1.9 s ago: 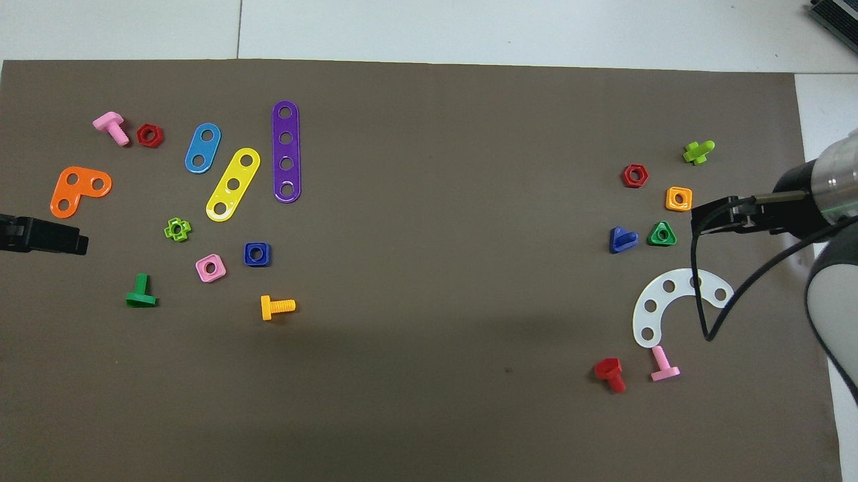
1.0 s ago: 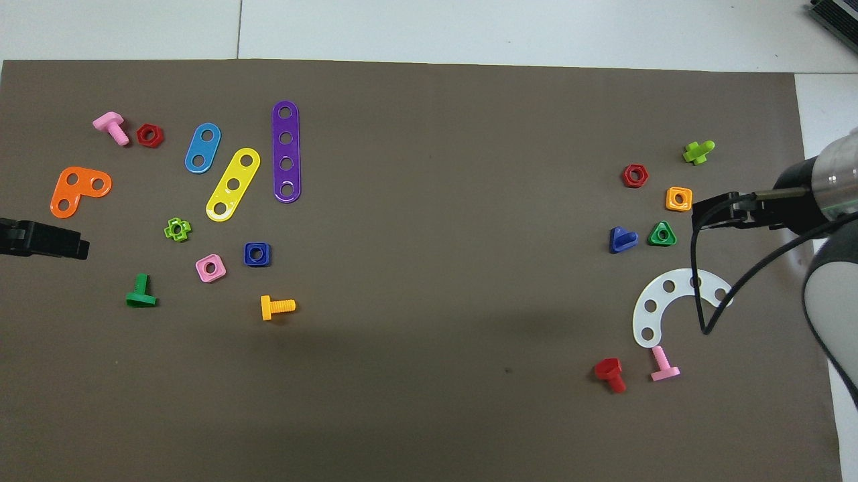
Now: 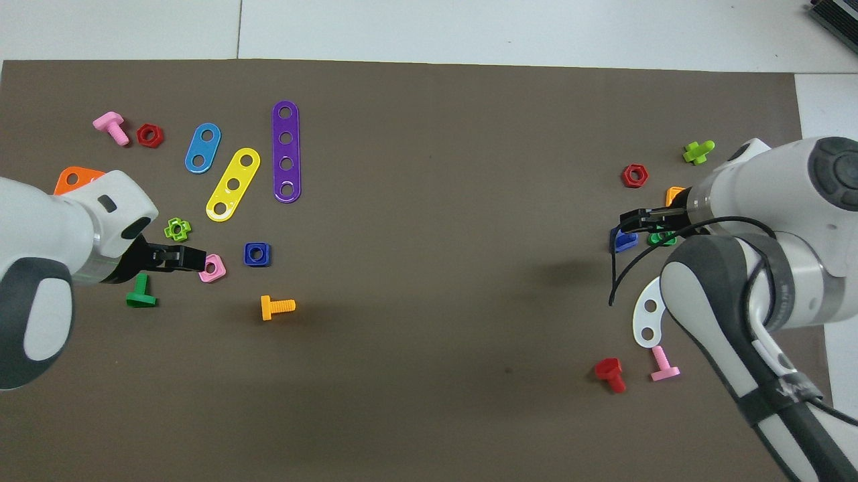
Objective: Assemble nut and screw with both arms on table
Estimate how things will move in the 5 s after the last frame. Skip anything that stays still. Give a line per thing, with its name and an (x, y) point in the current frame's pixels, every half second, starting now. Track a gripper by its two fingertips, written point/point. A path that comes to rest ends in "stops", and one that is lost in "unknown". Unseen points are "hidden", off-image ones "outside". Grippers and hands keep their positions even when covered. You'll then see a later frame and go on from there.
blue square nut: (257, 254) (257, 254) (257, 254) (257, 254) (257, 254) (257, 254) (257, 254) (255, 250) (266, 253) (302, 256) (350, 261)
blue screw with triangular head: (623, 240) (623, 240) (623, 240) (623, 240) (616, 238) (579, 235) (543, 241) hidden hidden (429, 264) (429, 264)
robot's left gripper: (196, 260)/(140, 259) (242, 237)/(197, 244) (261, 235)/(225, 243) (269, 242)/(237, 249) (265, 244)/(243, 249) (266, 245)/(244, 249) (263, 237)/(240, 241) (263, 237)/(240, 242) (280, 245)/(257, 249) (312, 244)/(289, 249) (356, 249)/(332, 255)
robot's right gripper: (680, 226)/(631, 227) (652, 226)/(610, 228) (646, 233)/(608, 235) (640, 235)/(614, 236) (632, 232)/(623, 233) (583, 227)/(573, 227) (511, 239)/(501, 239) (463, 244)/(453, 243) (440, 254)/(430, 254) (470, 236)/(431, 231) (534, 216)/(482, 205)

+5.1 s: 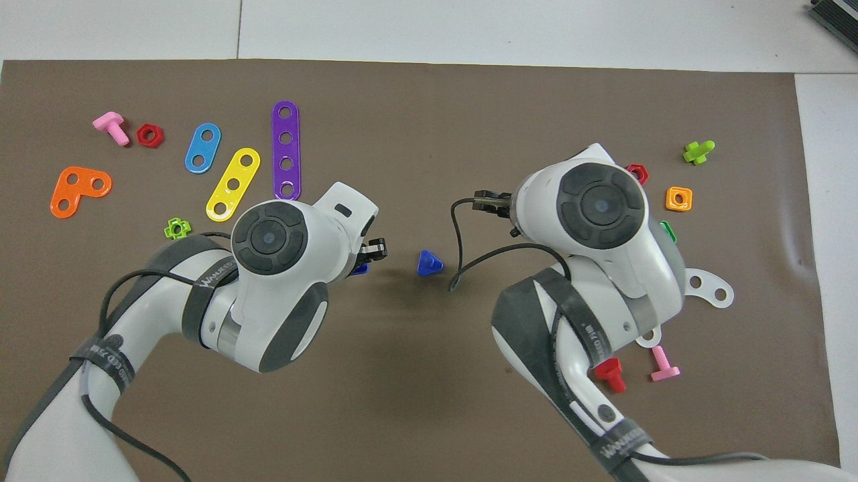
blue square nut: (357, 262) (375, 264) (416, 261) (431, 260) stops
robot's left gripper: (363, 252)/(338, 257) (405, 256)/(380, 259) (432, 249)/(407, 252) (437, 247)/(414, 250) stops
robot's right gripper: (549, 213)/(495, 203) (676, 206)/(614, 200) (748, 212)/(678, 208) (766, 216)/(693, 214) (759, 232)/(688, 230) stops

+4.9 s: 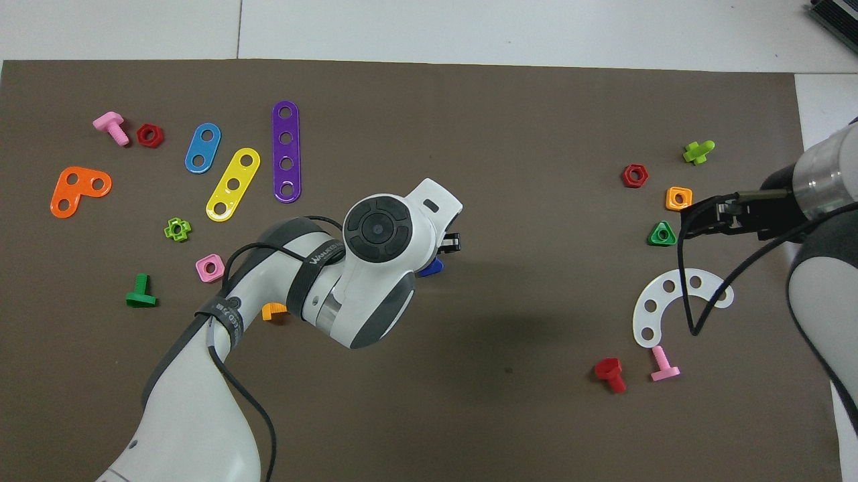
robot's left gripper: (436, 245)/(412, 247) (437, 245)/(413, 247) (436, 247)/(413, 247) (433, 250)/(409, 249) (432, 247)/(408, 247) (440, 244)/(416, 245) (440, 245)/(417, 246) (435, 252)/(411, 252) (435, 252)/(412, 252) (440, 256)/(417, 257) (441, 263)/(418, 264)

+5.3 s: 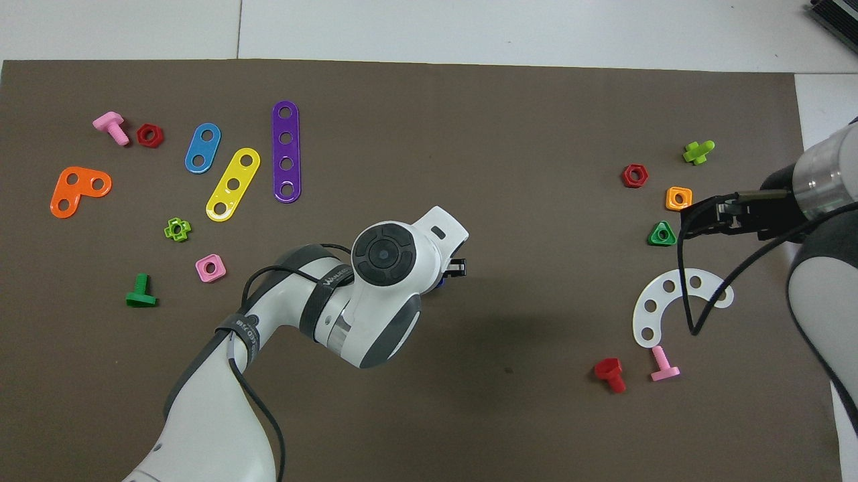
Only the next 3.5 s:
robot's left gripper: (444, 268)/(421, 269) (453, 265)/(406, 267) (434, 253)/(384, 256) (344, 267)/(287, 260) (233, 281)/(180, 270) (137, 272)/(72, 271) (118, 246)/(45, 250) (121, 233)/(48, 237)

